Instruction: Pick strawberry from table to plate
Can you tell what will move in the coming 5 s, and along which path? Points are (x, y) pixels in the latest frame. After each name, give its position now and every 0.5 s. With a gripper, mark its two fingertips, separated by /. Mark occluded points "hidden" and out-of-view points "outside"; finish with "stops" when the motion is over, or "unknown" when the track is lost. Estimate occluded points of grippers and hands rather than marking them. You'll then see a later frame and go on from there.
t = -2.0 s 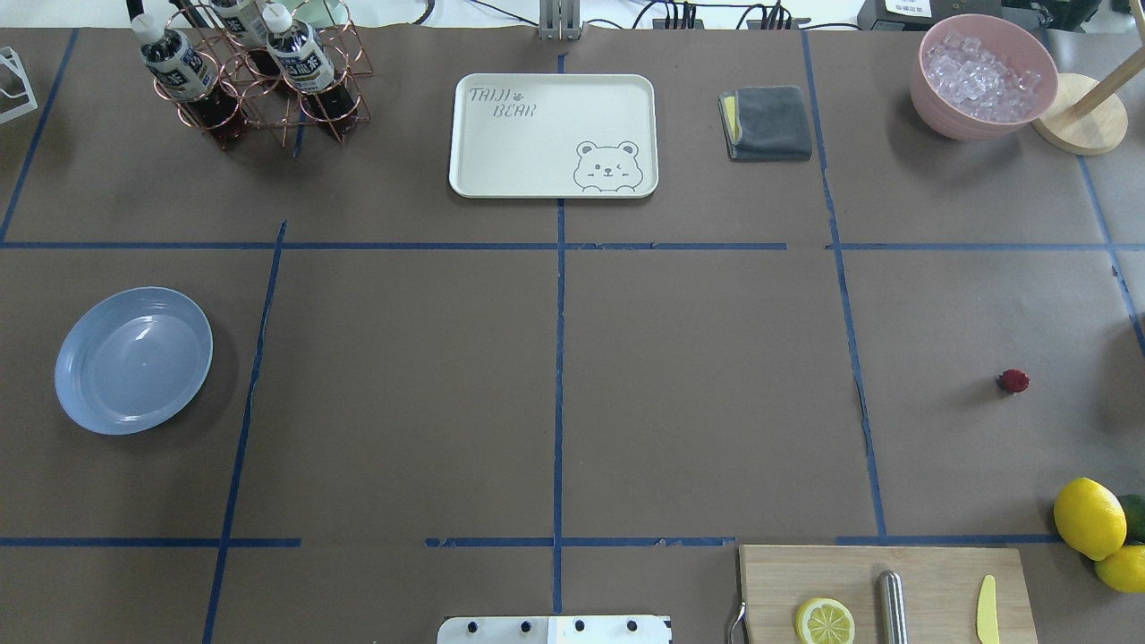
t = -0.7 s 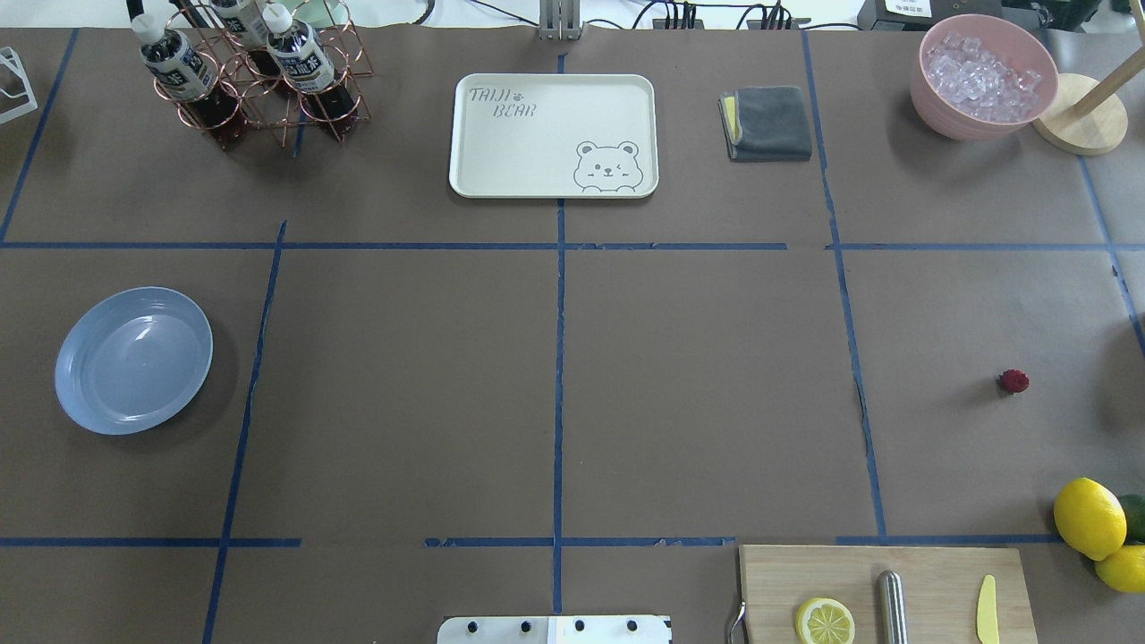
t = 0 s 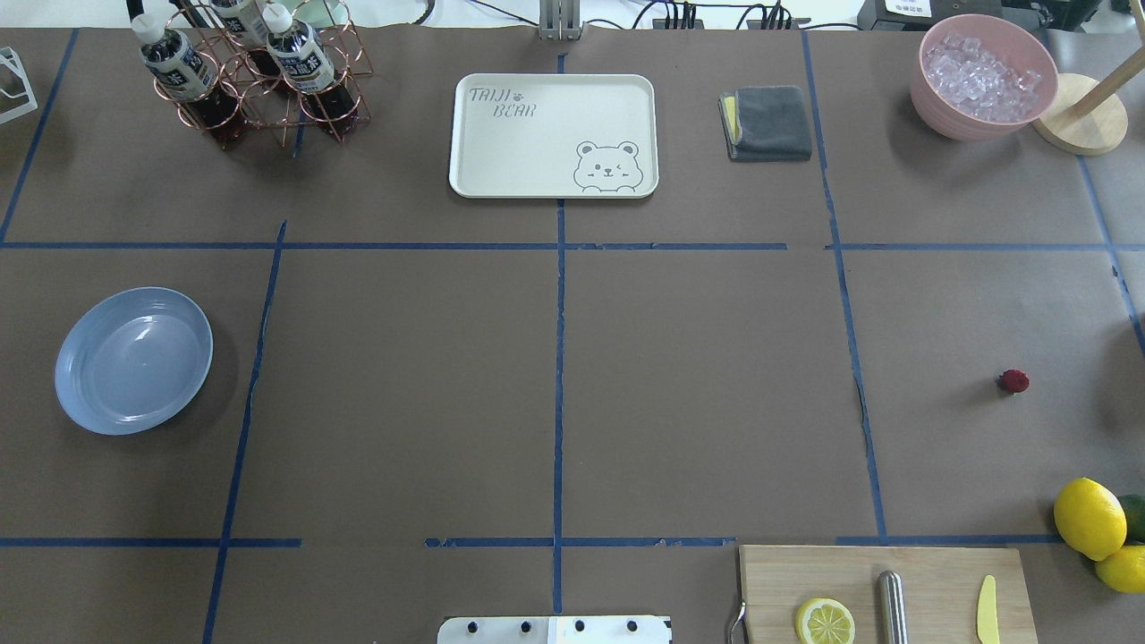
blue plate: (134, 360) (134, 360) (134, 360) (134, 360) (143, 358) (156, 356) (255, 323) (423, 303) (565, 345) (572, 369) (568, 377)
robot's left gripper: outside outside/(2, 319) (28, 322)/(71, 340) (57, 333)/(92, 348) (83, 341)/(87, 343) (112, 327)/(114, 328) (181, 291)/(183, 291) (360, 309)/(362, 309) (490, 356)/(493, 356) (500, 380)/(503, 379) (495, 386)/(498, 385)

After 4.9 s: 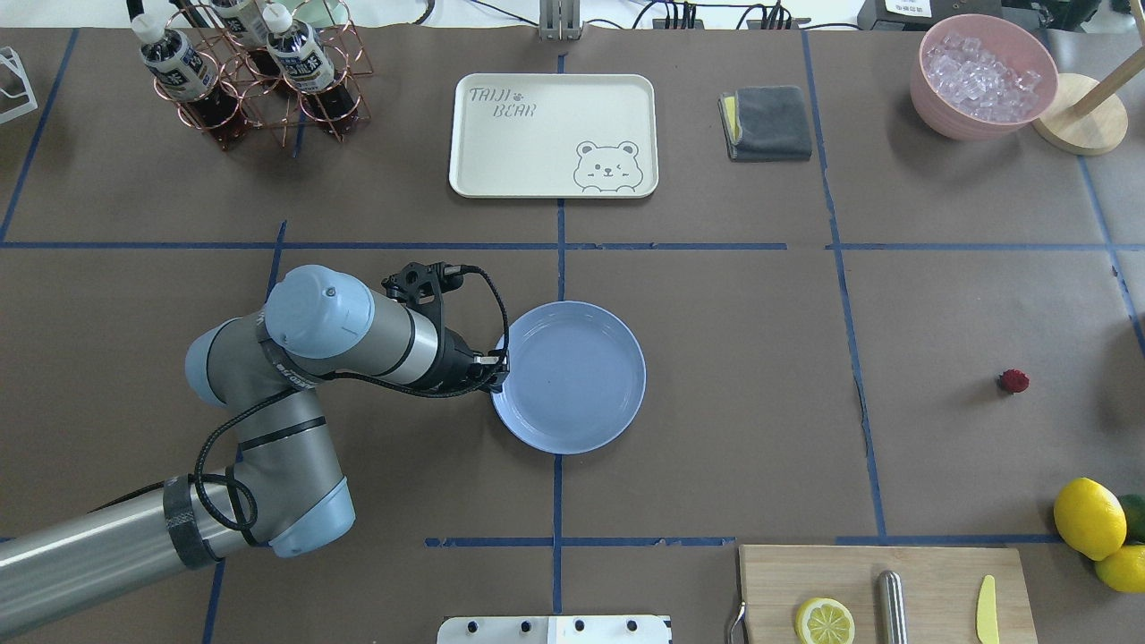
red strawberry: (1013, 381) (1013, 381) (1013, 381) (1013, 381) (1013, 381) (1013, 381) (1013, 381) (1010, 380) (998, 374) (939, 363) (760, 339)
robot's left gripper: (496, 386)/(499, 385) (487, 387)/(490, 387) (485, 383)/(497, 381) (468, 358)/(520, 347) (458, 335)/(514, 322) (457, 332)/(514, 318) (456, 331)/(515, 317) (456, 331)/(514, 317) (456, 331)/(514, 317) (429, 338)/(489, 323) (352, 326)/(411, 311)
robot's right gripper: outside outside outside outside (1043, 320)/(1104, 319) (988, 357)/(1048, 355) (979, 382)/(1038, 379) (982, 382)/(1015, 380) (980, 377)/(1002, 375) (906, 344)/(928, 347) (734, 332)/(755, 343)

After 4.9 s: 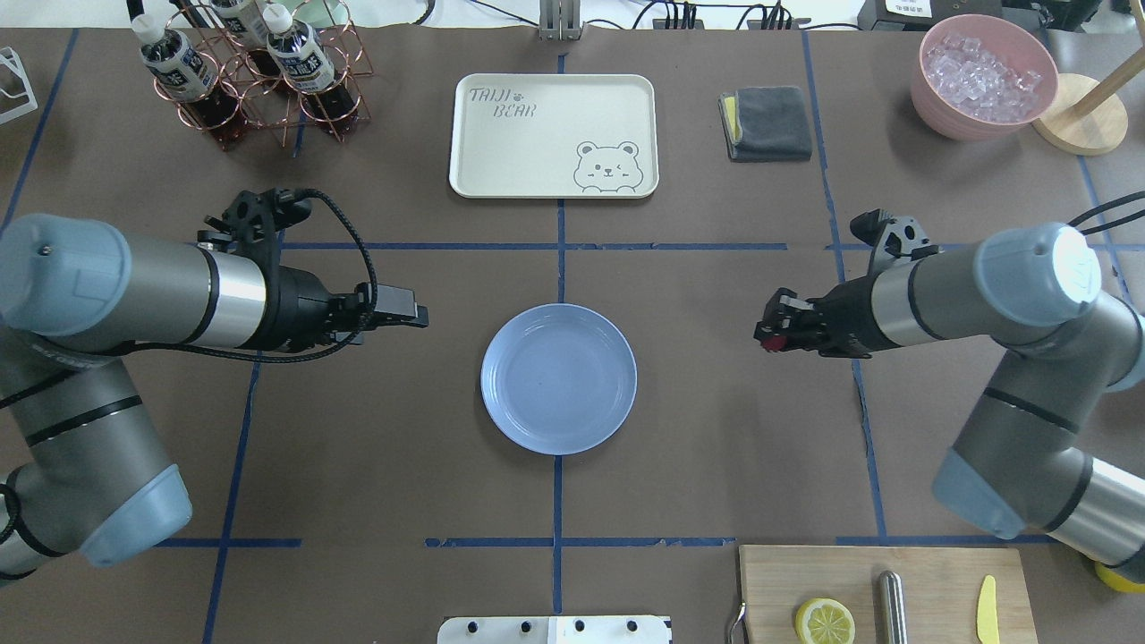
red strawberry: (773, 338) (691, 342) hidden hidden hidden hidden (558, 377) stops
robot's left gripper: (364, 332)/(424, 317) (229, 302)/(290, 300) (166, 292)/(228, 296) (164, 292)/(226, 296) (168, 290)/(229, 294) (167, 289)/(228, 293) (97, 271)/(160, 286) outside/(8, 254) outside outside outside
robot's right gripper: (757, 331)/(778, 341) (593, 343)/(615, 356) (543, 346)/(564, 360) (543, 367)/(564, 380) (547, 369)/(568, 382) (534, 345)/(590, 381) (635, 321)/(697, 357) (824, 281)/(893, 312) (1063, 258)/(1138, 275) outside outside

